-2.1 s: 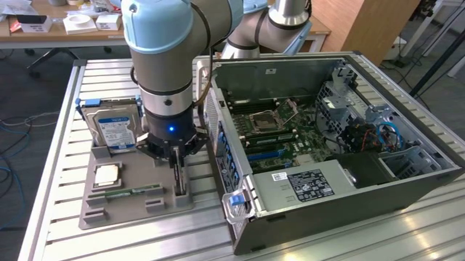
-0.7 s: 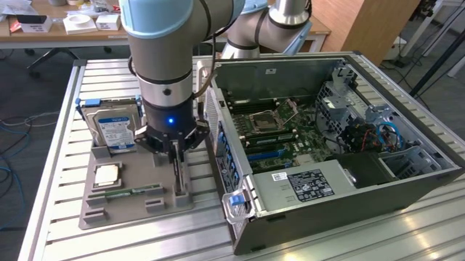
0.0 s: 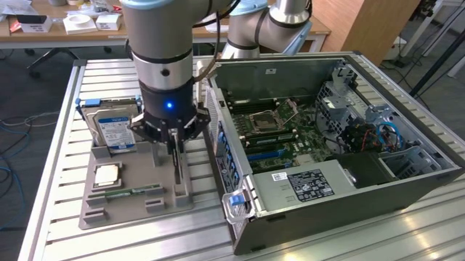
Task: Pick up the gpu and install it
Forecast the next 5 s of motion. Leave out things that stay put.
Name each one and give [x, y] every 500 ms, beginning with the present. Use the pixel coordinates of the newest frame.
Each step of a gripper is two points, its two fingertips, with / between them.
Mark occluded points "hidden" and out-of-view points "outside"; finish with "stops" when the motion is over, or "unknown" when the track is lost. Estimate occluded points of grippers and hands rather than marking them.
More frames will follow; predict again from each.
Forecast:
graphics card: [176, 154] [175, 146] [174, 137] [173, 128] [173, 118] [172, 110] [172, 100] [171, 91] [171, 82] [171, 77] [172, 76]
gripper: [179, 150]/[170, 151] [179, 143]/[170, 144] [178, 135]/[169, 136] [177, 127]/[168, 128] [177, 118]/[167, 119] [176, 111]/[166, 112] [176, 103]/[165, 104] [175, 94]/[164, 95] [175, 85]/[163, 86] stops

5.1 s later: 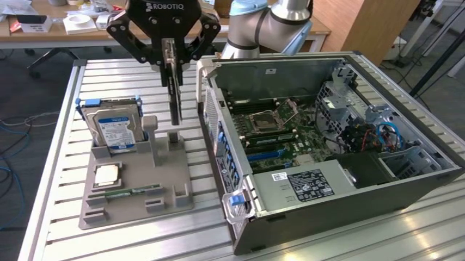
graphics card: [172, 76] [179, 76] [185, 75] [194, 75] [205, 75] [216, 75] [229, 75] [241, 74] [253, 74] [265, 74] [278, 74]
gripper: [177, 83]/[165, 83] [182, 82]/[171, 83] [189, 82]/[177, 82] [196, 81]/[185, 82] [205, 80]/[195, 81] [216, 79]/[206, 80] [228, 78]/[218, 79] [240, 77]/[230, 78] [251, 76]/[242, 77] [264, 76]/[254, 76] [276, 75]/[267, 75]

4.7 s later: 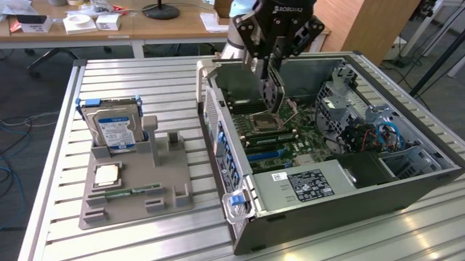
graphics card: [270, 74] [283, 73] [298, 73] [308, 73] [310, 73] [312, 73] stops
gripper: [268, 75]/[259, 76] [280, 74]/[271, 75] [293, 73]/[285, 74] [311, 72]/[303, 72] [317, 72]/[308, 72] [317, 72]/[309, 72] stops

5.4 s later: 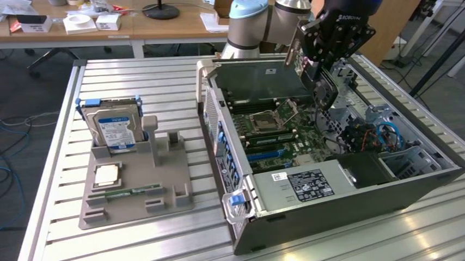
graphics card: [314, 75] [312, 75] [311, 75] [310, 75] [308, 75] [307, 75] [306, 75] [305, 75] stops

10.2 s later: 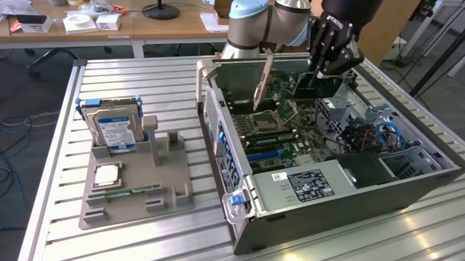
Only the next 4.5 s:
graphics card: [299, 85] [299, 88] [299, 90] [298, 93] [296, 97] [295, 100] [294, 104] [292, 107] [291, 110] [289, 113]
gripper: [307, 79]/[311, 85] [307, 82]/[311, 87] [307, 84]/[311, 90] [306, 87]/[311, 93] [305, 91]/[309, 96] [303, 94]/[307, 100] [302, 98]/[306, 104] [301, 102]/[304, 107] [299, 105]/[303, 111] [297, 108]/[301, 114]

